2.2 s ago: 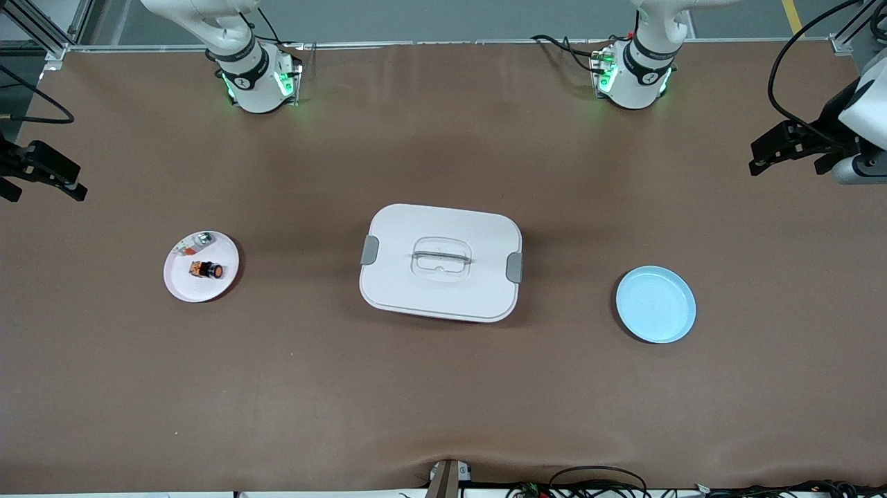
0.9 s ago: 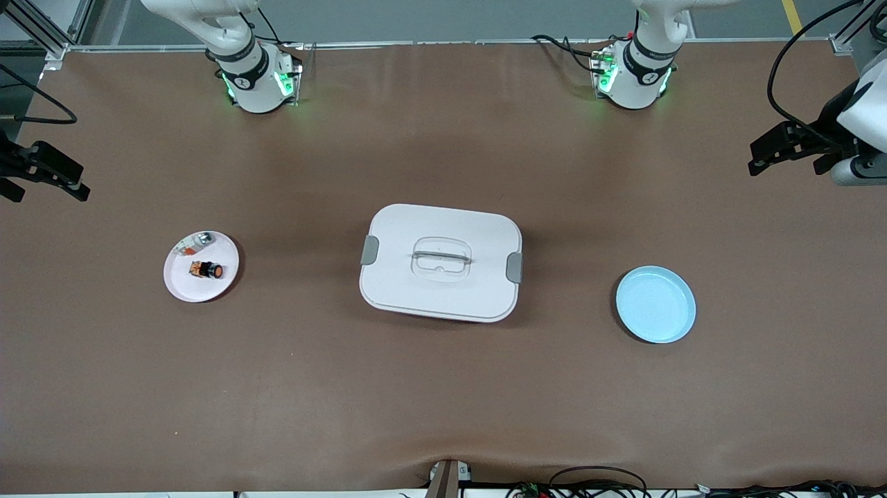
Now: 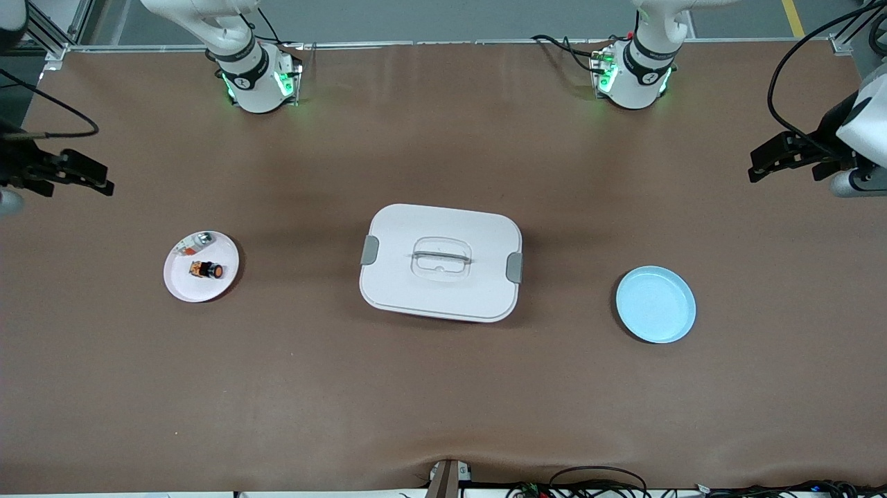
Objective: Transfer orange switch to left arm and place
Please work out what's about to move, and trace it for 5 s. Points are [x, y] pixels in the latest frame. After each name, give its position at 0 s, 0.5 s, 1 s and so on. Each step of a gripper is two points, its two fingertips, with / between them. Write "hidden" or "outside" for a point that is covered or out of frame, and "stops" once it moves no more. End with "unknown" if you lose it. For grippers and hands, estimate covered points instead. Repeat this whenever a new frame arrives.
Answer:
orange and black switch: [206, 270] [206, 270] [206, 270] [206, 270] [206, 270] [206, 270] [206, 270] [206, 270] [206, 265] [206, 250] [248, 212]
robot's right gripper: [55, 192]/[111, 191] [97, 224]/[143, 225] [131, 244]/[173, 244] [155, 258]/[193, 258] [170, 263]/[206, 265] [183, 267]/[216, 271] [186, 272]/[219, 276] [192, 275]/[217, 278] [192, 275]/[217, 278] [189, 256]/[215, 258] [229, 206]/[257, 216]

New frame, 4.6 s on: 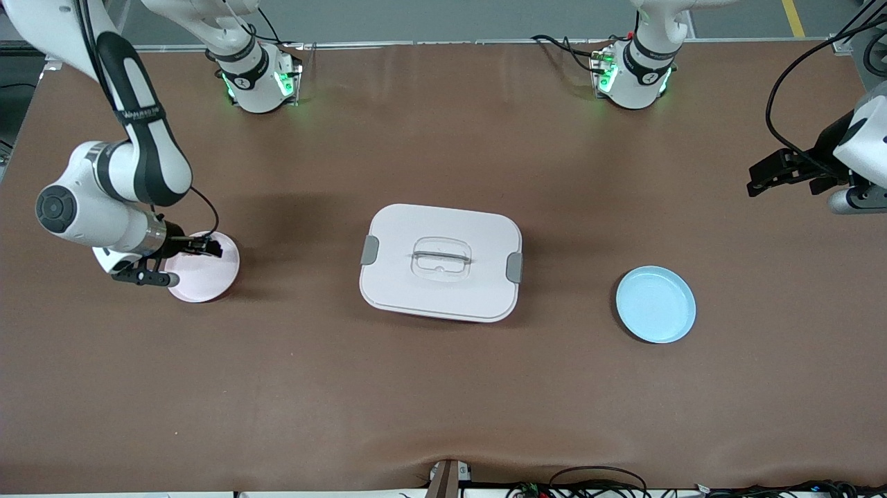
orange and black switch: [206, 248] [255, 206] [359, 158] [448, 137] [508, 135] [533, 134] [536, 135] [536, 136] [536, 138] [536, 139] [560, 167]
robot's left gripper: [751, 192]/[809, 190] [751, 193]/[808, 191] [705, 191]/[753, 194] [659, 180]/[694, 187] [624, 153]/[659, 162] [586, 122]/[621, 134] [545, 131]/[573, 145] [529, 130]/[552, 141] [525, 137]/[540, 143] [525, 139]/[537, 145] [547, 159]/[559, 164]
robot's right gripper: [192, 249]/[218, 253] [237, 201]/[265, 211] [338, 149]/[366, 167] [441, 127]/[462, 152] [504, 124]/[520, 154] [531, 130]/[544, 161] [532, 131]/[544, 162] [531, 132]/[544, 162] [531, 134]/[543, 165] [530, 136]/[542, 167] [530, 131]/[546, 172]

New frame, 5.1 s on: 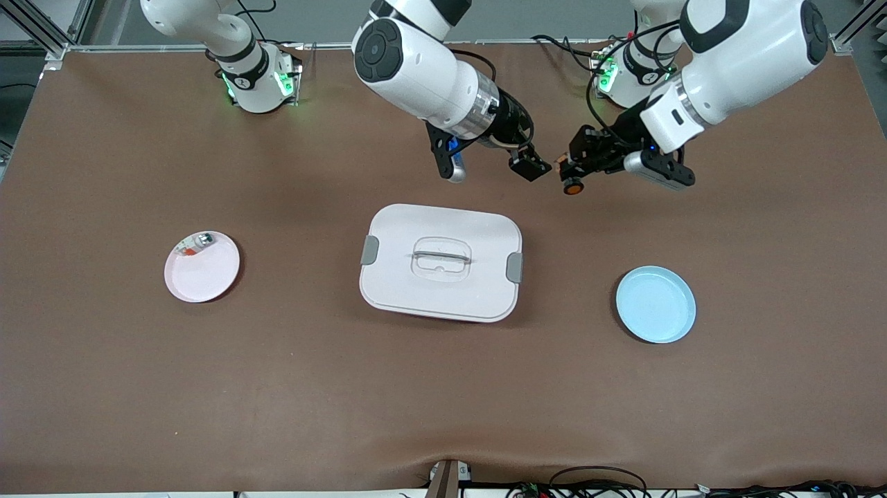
orange and black switch: [570, 178] [603, 212] [636, 246] [669, 279] [668, 298] [666, 306] stops
robot's left gripper: [561, 169]/[573, 174] [618, 198]/[632, 204] [659, 235]/[673, 244] [669, 270]/[678, 282] [675, 295]/[680, 308] [667, 302]/[671, 315] [664, 299]/[669, 318] [670, 302]/[685, 338] [695, 303]/[726, 339] [697, 301]/[739, 326] [699, 298]/[749, 309]
robot's right gripper: [530, 128]/[547, 169] [522, 127]/[538, 170] [442, 109]/[469, 149] [329, 124]/[369, 144] [230, 140]/[279, 145] [129, 169]/[179, 171] [76, 180]/[128, 181] [40, 197]/[96, 198] [34, 190]/[88, 193] [32, 189]/[87, 191] [29, 184]/[85, 187]

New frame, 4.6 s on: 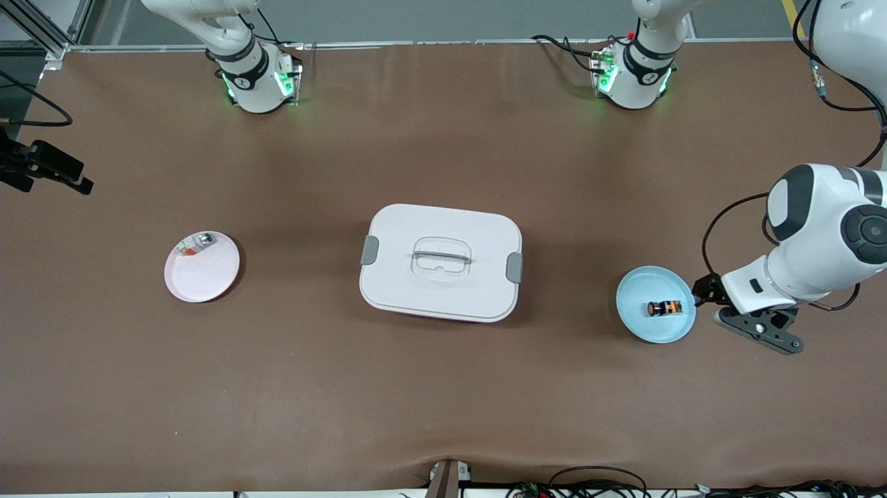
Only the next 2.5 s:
robot's left gripper: [698, 304]/[743, 325] [709, 287]/[762, 294] [748, 246]/[808, 246] [776, 209]/[840, 205] [786, 169]/[847, 165] [766, 149]/[827, 148]

